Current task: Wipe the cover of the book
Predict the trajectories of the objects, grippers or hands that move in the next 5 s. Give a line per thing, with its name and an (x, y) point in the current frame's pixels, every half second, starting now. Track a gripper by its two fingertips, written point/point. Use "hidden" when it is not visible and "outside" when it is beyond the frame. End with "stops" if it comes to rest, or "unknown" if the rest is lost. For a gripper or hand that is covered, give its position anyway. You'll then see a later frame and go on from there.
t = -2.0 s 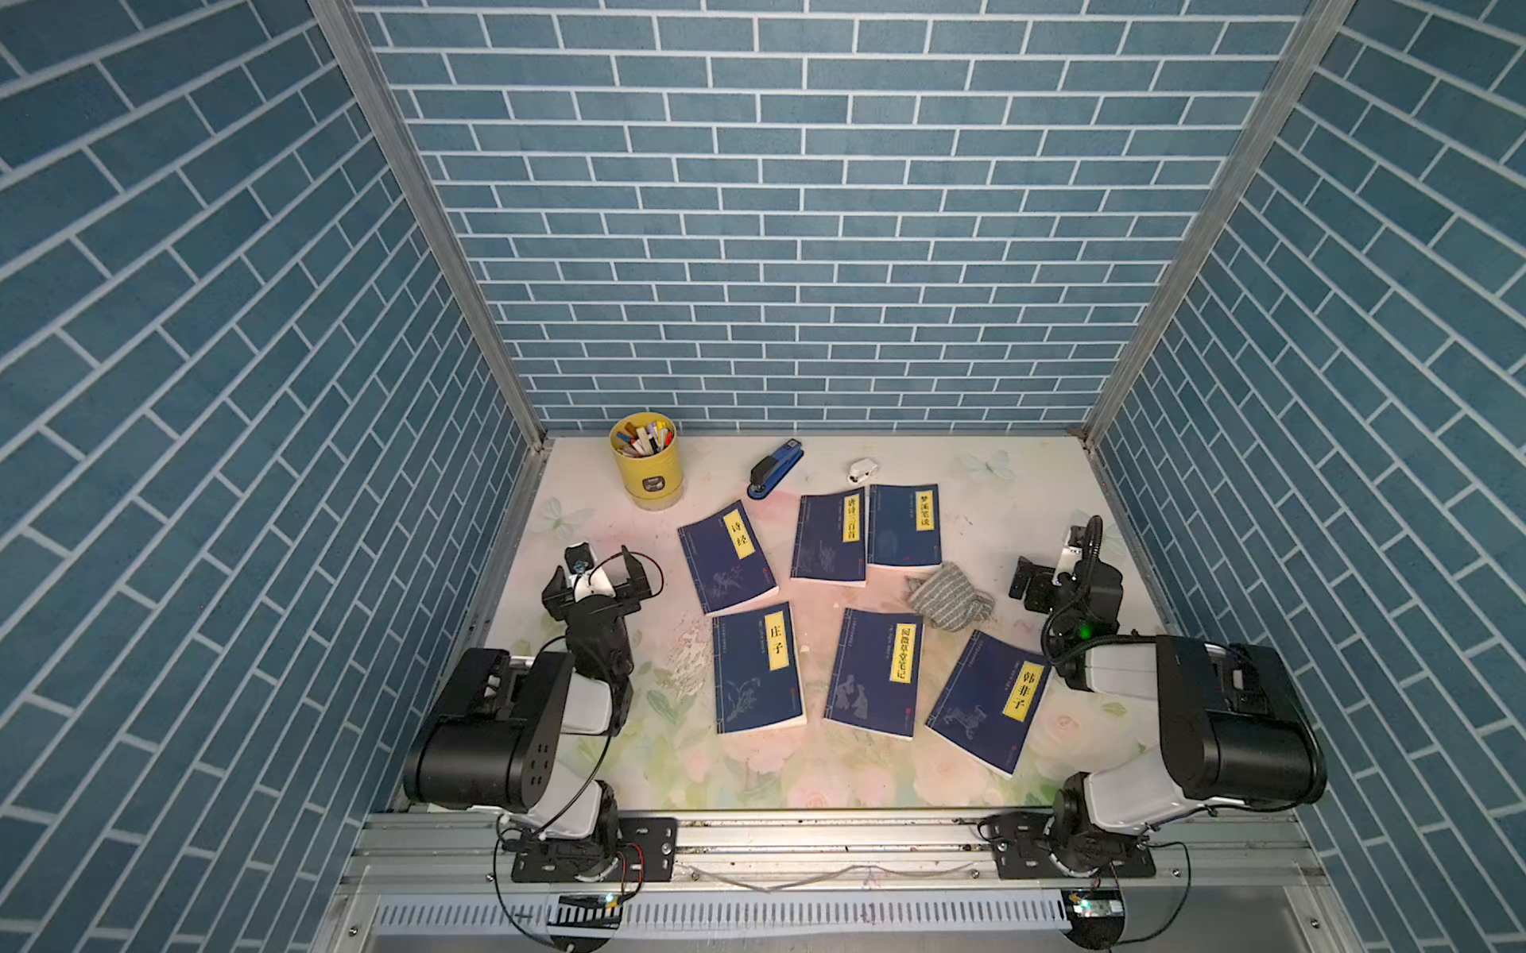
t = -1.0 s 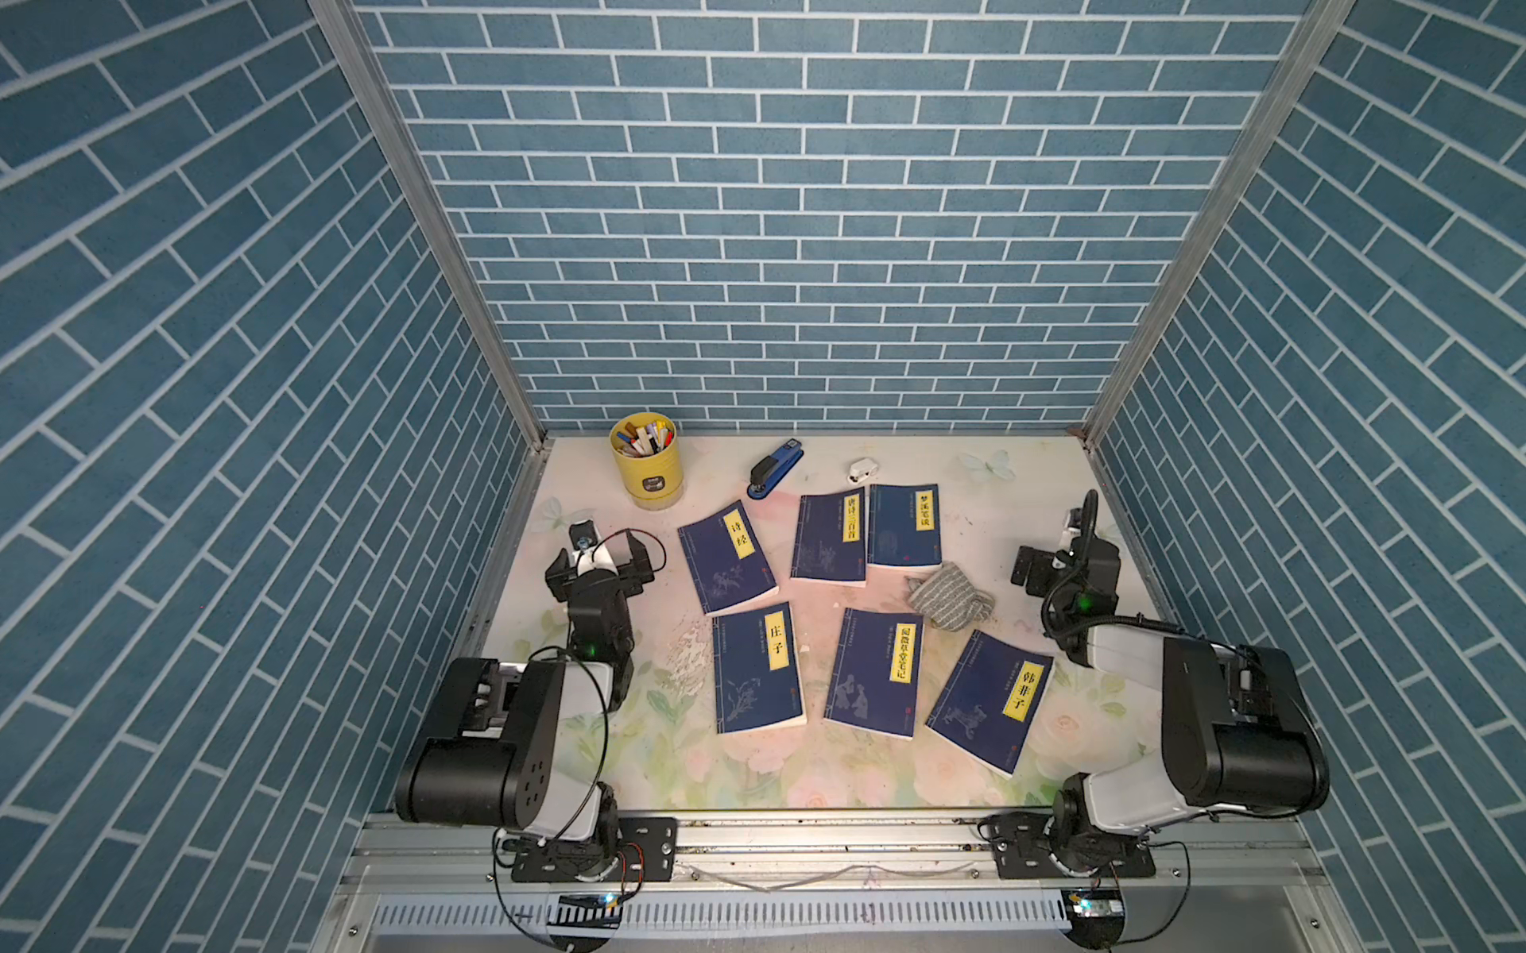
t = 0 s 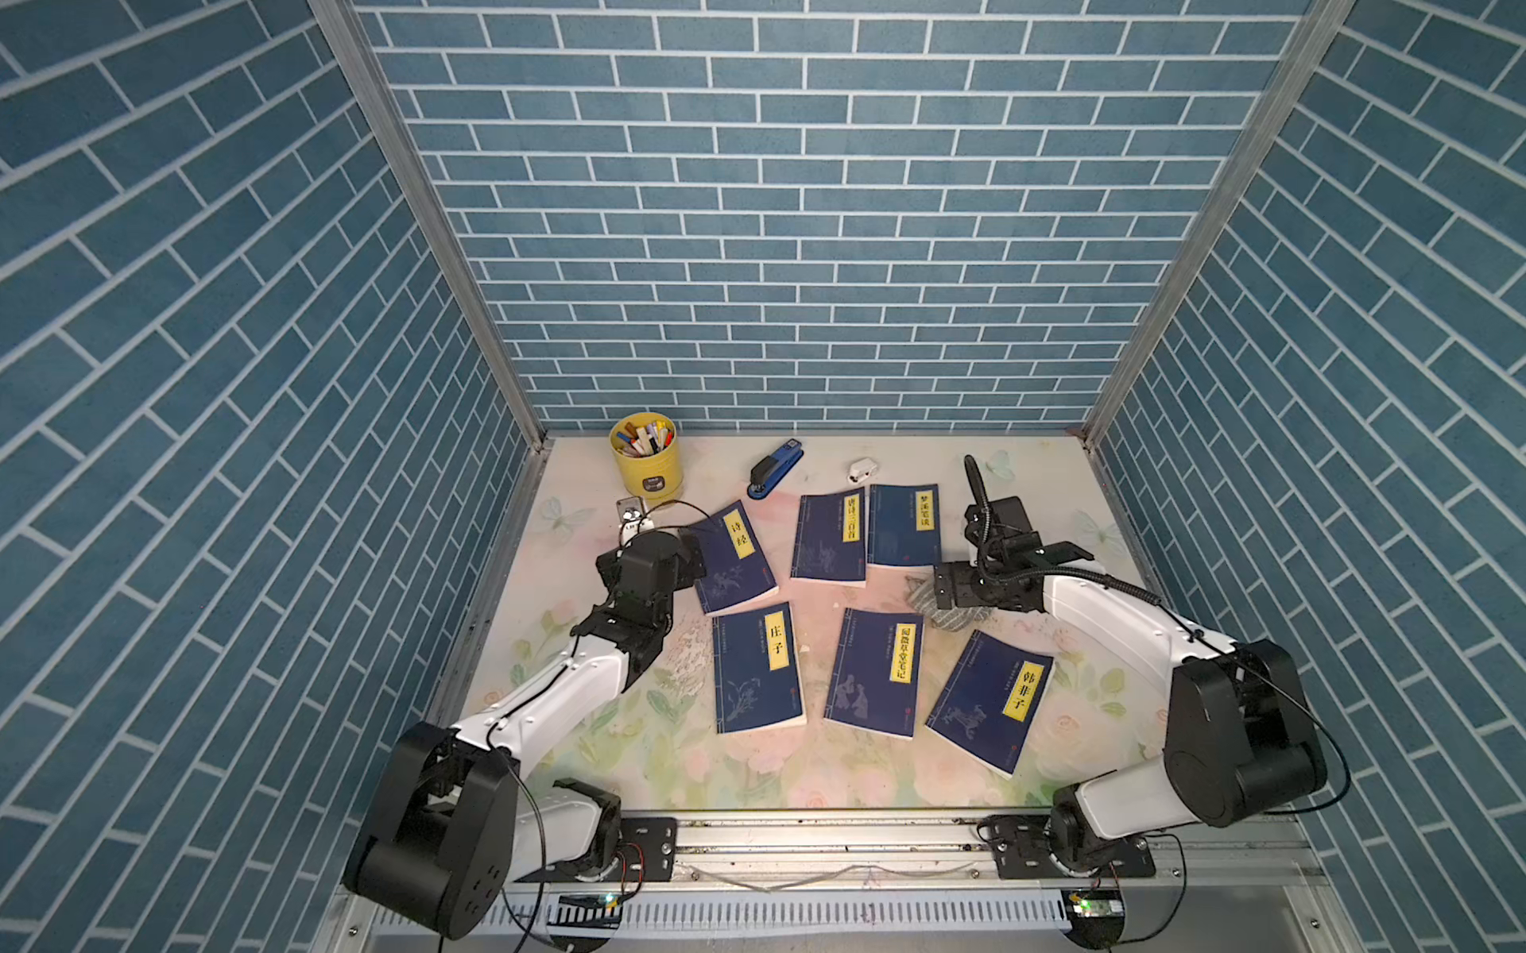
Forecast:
grey striped cloth: (949, 596) (949, 596) (951, 593) (919, 569) (829, 565) (767, 620) (758, 650) (748, 642) (753, 652) (760, 673) (766, 687)
robot's left gripper: (625, 548)/(685, 534) (650, 562)/(708, 548) (661, 573)/(719, 561) (666, 576)/(724, 566) (648, 555)/(705, 540) (628, 578)/(684, 558) (632, 578)/(687, 558) (627, 588)/(683, 567) stops
robot's right gripper: (938, 589)/(993, 588) (926, 606)/(980, 610) (942, 606)/(958, 608) (944, 577)/(948, 577) (825, 578)/(828, 577) (781, 630)/(783, 629) (774, 671)/(776, 669) (768, 678)/(771, 676) (765, 638)/(767, 636) (784, 704)/(787, 702) (791, 716)/(794, 714)

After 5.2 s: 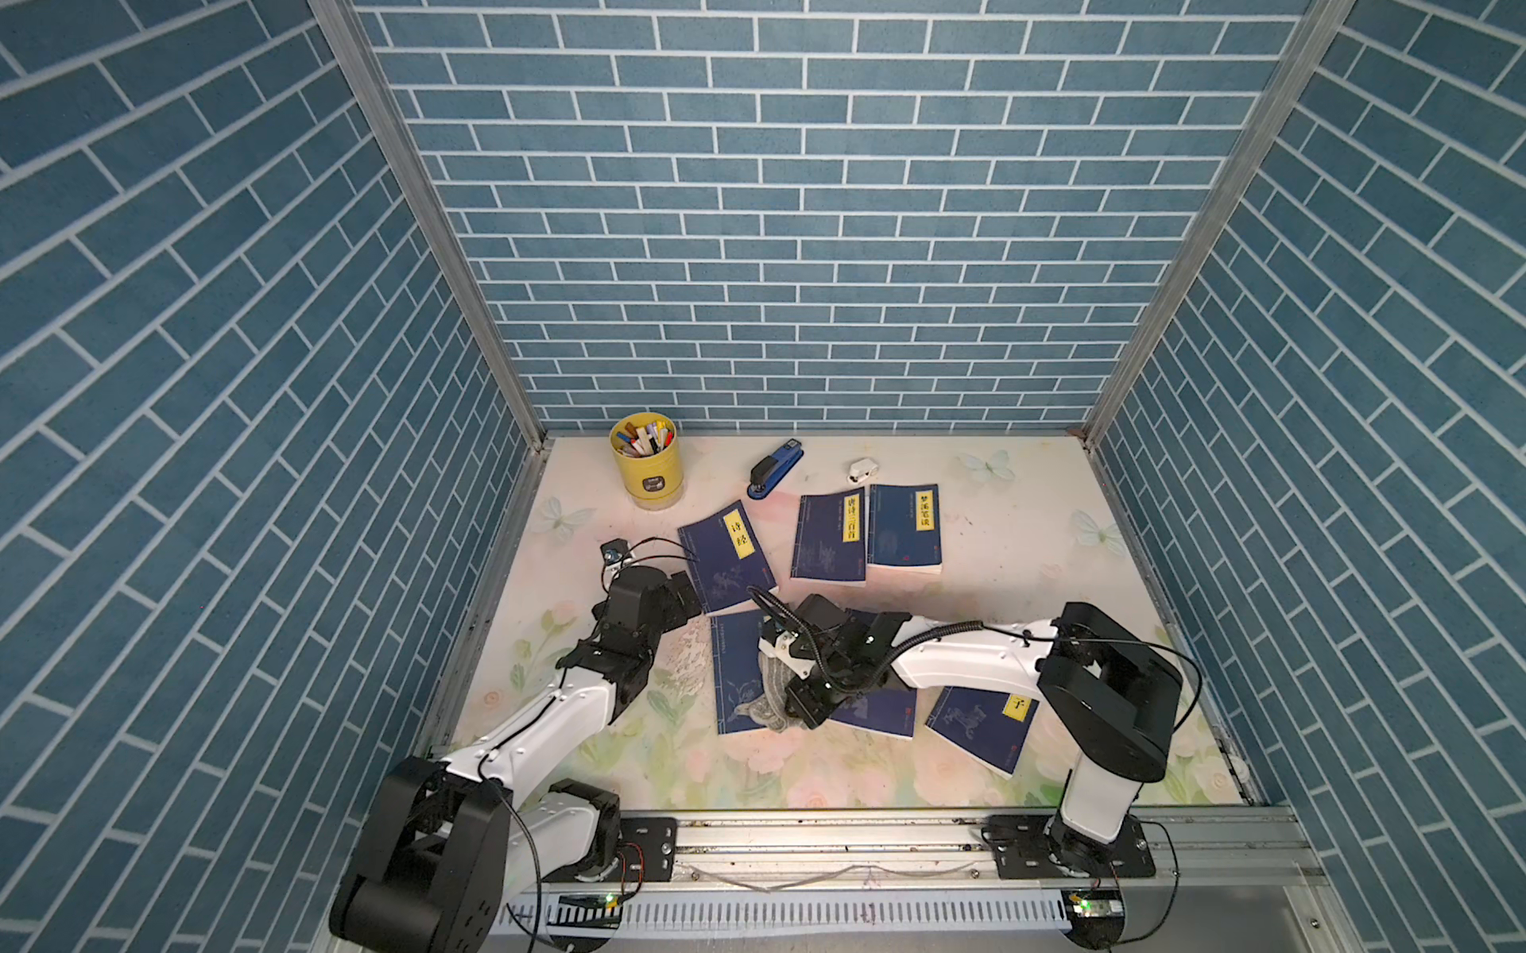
grey striped cloth: (768, 689) (744, 622) (734, 700) (725, 629) (713, 628) (701, 627) (703, 658) (708, 698) (703, 672) (699, 636) (712, 627)
robot's right gripper: (789, 713)/(791, 711) (758, 642)/(761, 641) (757, 715)/(759, 713) (740, 652)/(742, 650) (739, 706)/(741, 704) (717, 646)/(720, 644) (717, 647)/(719, 645) (731, 723)/(733, 721) (727, 692)/(729, 690) (715, 648)/(717, 646) (743, 712)/(744, 710)

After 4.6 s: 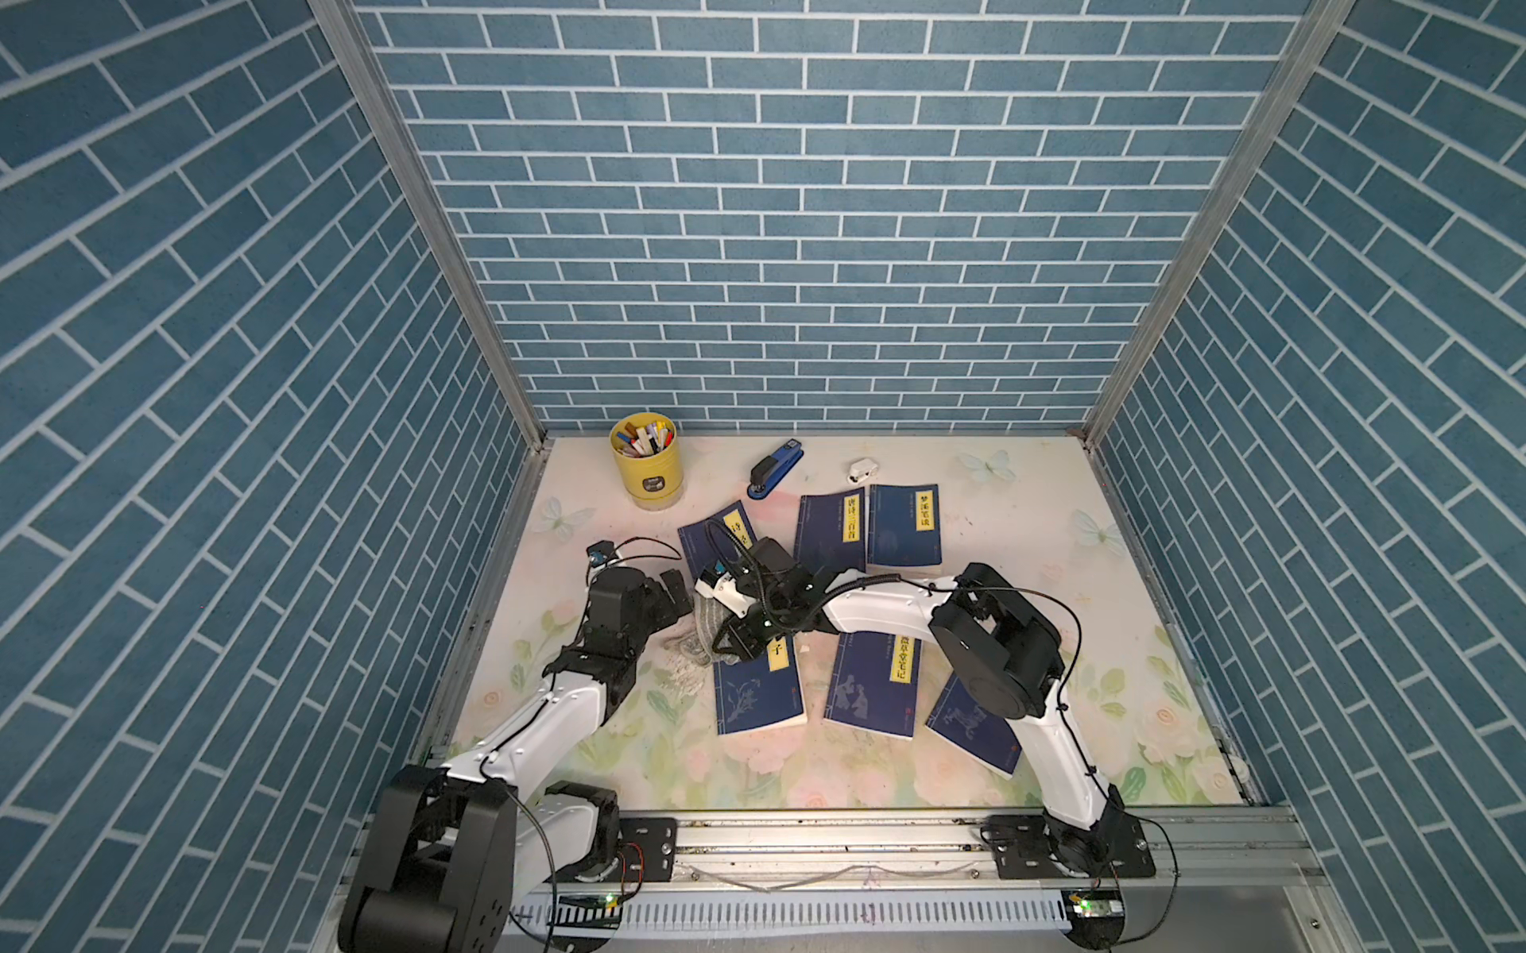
grey striped cloth: (699, 629) (716, 627) (733, 625) (740, 657) (752, 639) (756, 647) (761, 618) (769, 668) (827, 658) (885, 628) (887, 615)
robot's left gripper: (627, 599)/(679, 576) (629, 600)/(680, 577) (630, 599)/(682, 577) (635, 605)/(687, 585) (639, 603)/(690, 583) (640, 602)/(692, 583) (642, 606)/(692, 587) (642, 607)/(692, 588) (642, 608)/(693, 589) (650, 616)/(699, 599) (664, 625)/(711, 609)
robot's right gripper: (717, 650)/(719, 648) (742, 716)/(744, 713) (747, 639)/(749, 637) (763, 711)/(765, 708) (764, 631)/(767, 630) (777, 707)/(780, 704) (777, 625)/(780, 624) (785, 693)/(787, 690) (853, 668)/(856, 666) (887, 643)/(911, 634) (868, 595)/(913, 580)

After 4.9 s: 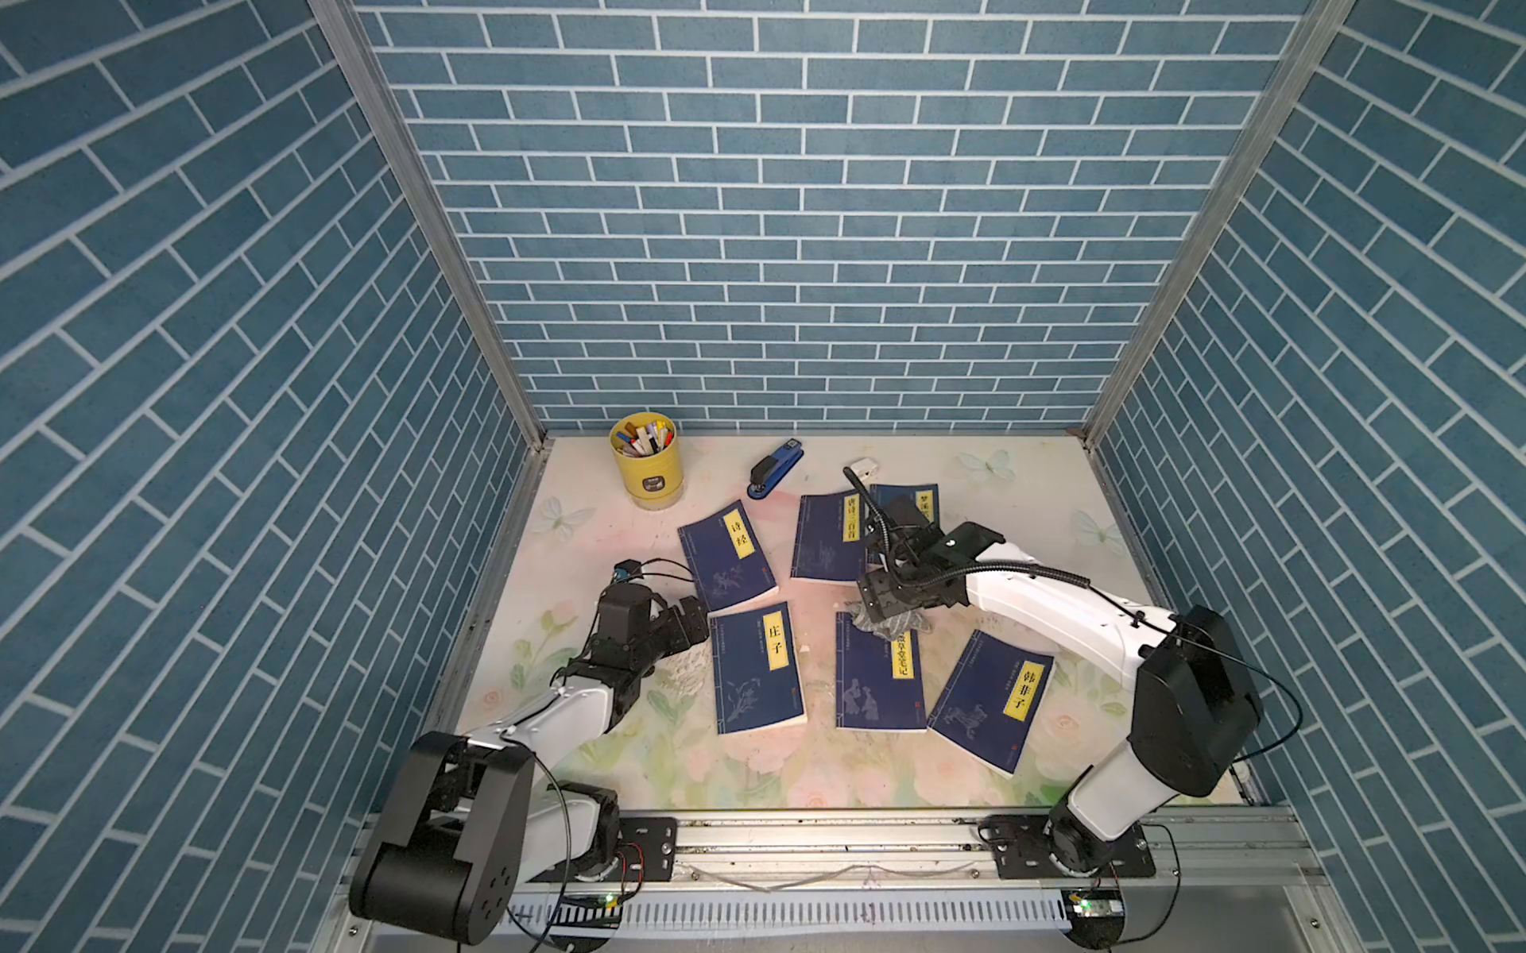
navy book with yellow label: (756, 667) (754, 668) (752, 669) (748, 668) (739, 663) (735, 661) (737, 662) (731, 659) (718, 650) (709, 645) (701, 639)
robot's left gripper: (658, 622)/(705, 606) (687, 641)/(733, 629) (705, 658)/(745, 647) (706, 658)/(738, 648) (691, 652)/(712, 645) (682, 640)/(693, 636) (681, 643)/(701, 636) (683, 641)/(703, 634) (681, 618)/(695, 612) (664, 602)/(678, 596) (663, 597)/(689, 587)
robot's right gripper: (869, 600)/(915, 585) (825, 621)/(858, 605) (791, 657)/(811, 649) (776, 664)/(789, 659) (758, 653)/(773, 648) (781, 643)/(812, 632) (769, 652)/(797, 640) (769, 670)/(777, 667) (754, 664)/(759, 663) (735, 652)/(740, 650) (752, 641)/(767, 636)

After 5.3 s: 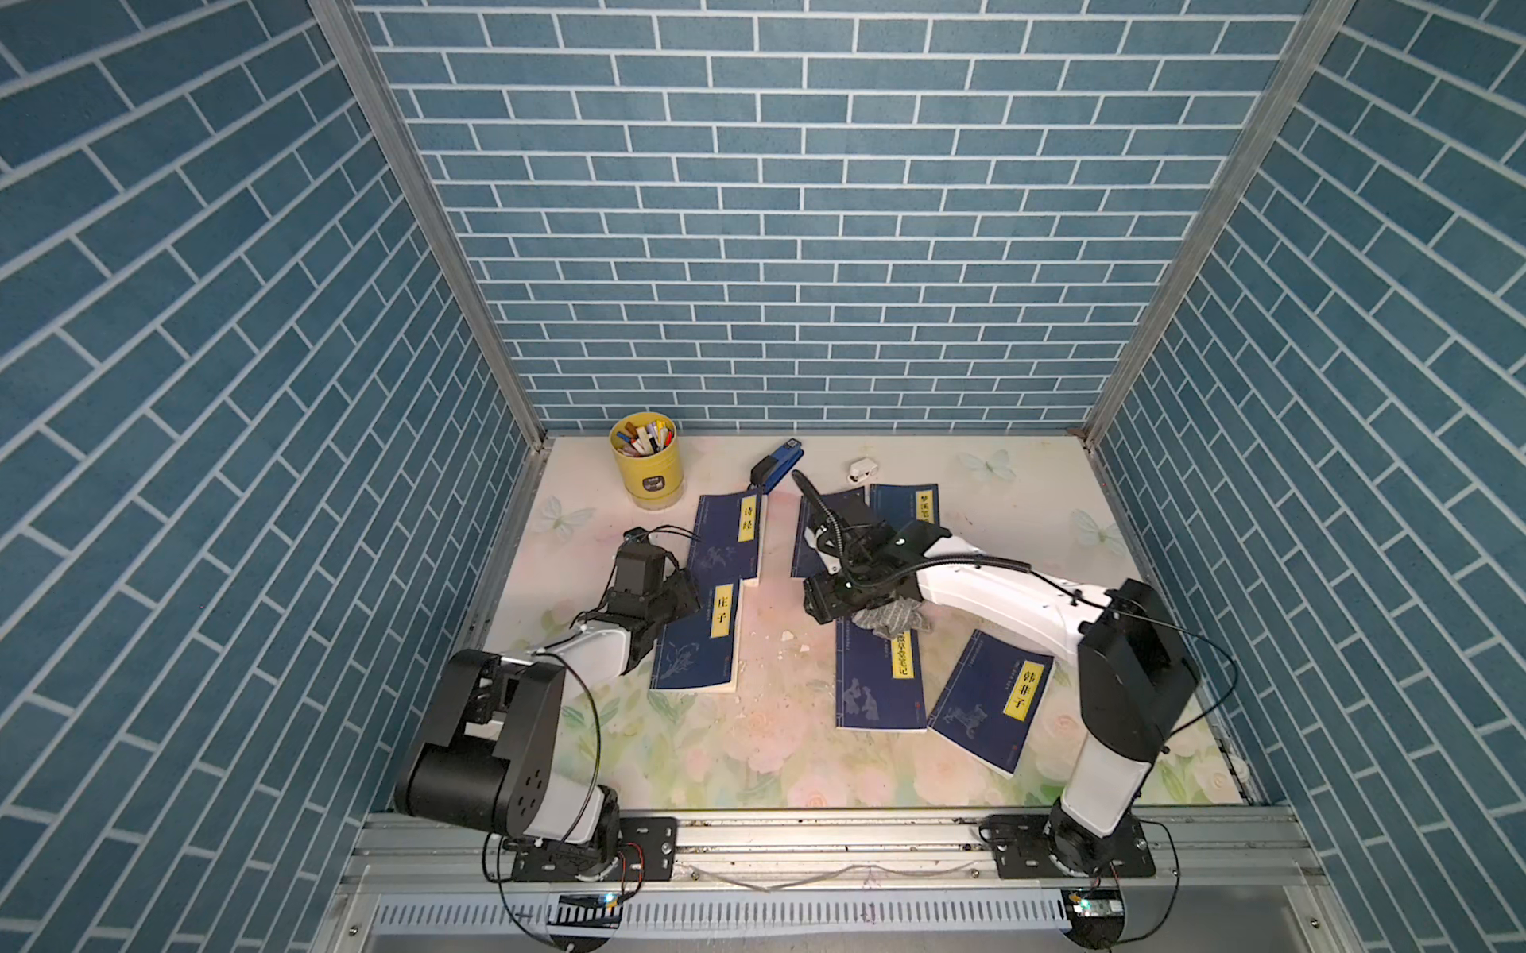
grey striped cloth: (887, 615) (887, 615) (888, 614) (896, 610) (904, 602) (909, 608) (891, 656) (885, 671) (894, 634) (888, 647) (896, 695)
robot's left gripper: (665, 592)/(697, 581) (685, 582)/(722, 574) (687, 583)/(723, 574) (688, 587)/(724, 579) (688, 587)/(724, 579) (687, 586)/(726, 577) (702, 578)/(741, 571) stops
robot's right gripper: (807, 609)/(839, 597) (858, 613)/(901, 596) (881, 624)/(923, 611) (884, 618)/(912, 613) (898, 613)/(902, 612) (898, 611)/(903, 611) (891, 655)/(896, 655) (895, 695)/(899, 695) (892, 634)/(896, 634) (888, 651)/(893, 650) (896, 706)/(901, 706)

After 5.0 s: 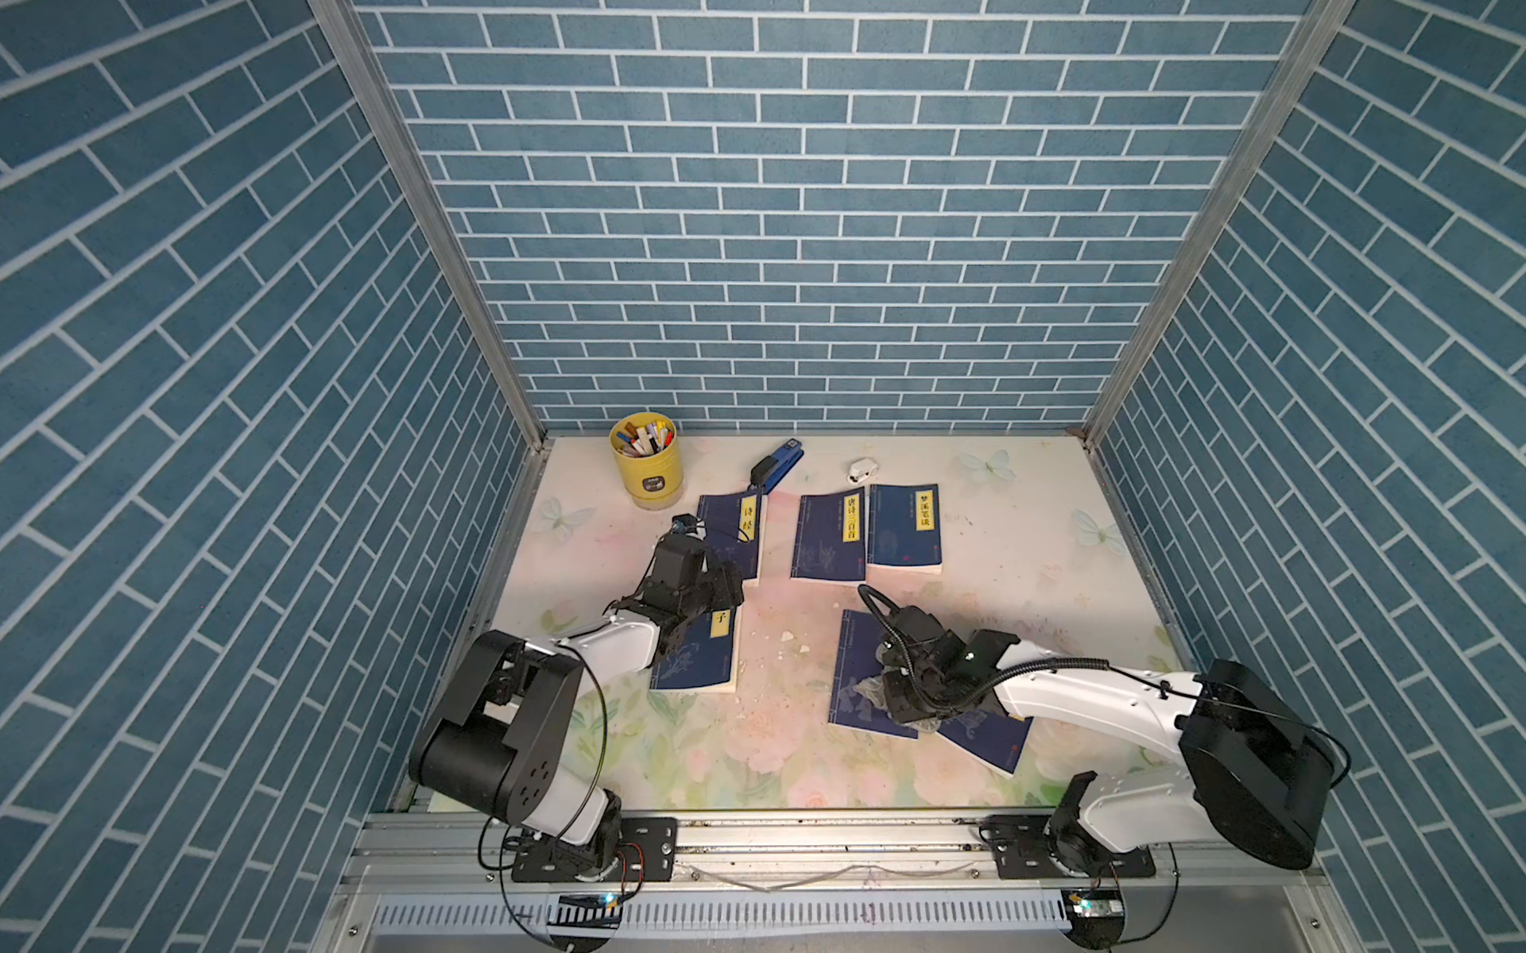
grey striped cloth: (897, 698) (895, 709) (880, 696) (859, 670) (860, 678) (854, 631) (845, 671) (840, 684) (841, 648) (842, 638) (858, 663)
robot's right gripper: (896, 707)/(901, 706) (894, 723)/(898, 722) (888, 662)/(892, 662) (863, 662)/(867, 662) (863, 680)/(867, 679) (853, 629)/(857, 628) (844, 703)/(848, 702) (840, 720)/(844, 718) (846, 666)/(849, 665) (843, 641)/(846, 640) (855, 714)/(859, 712)

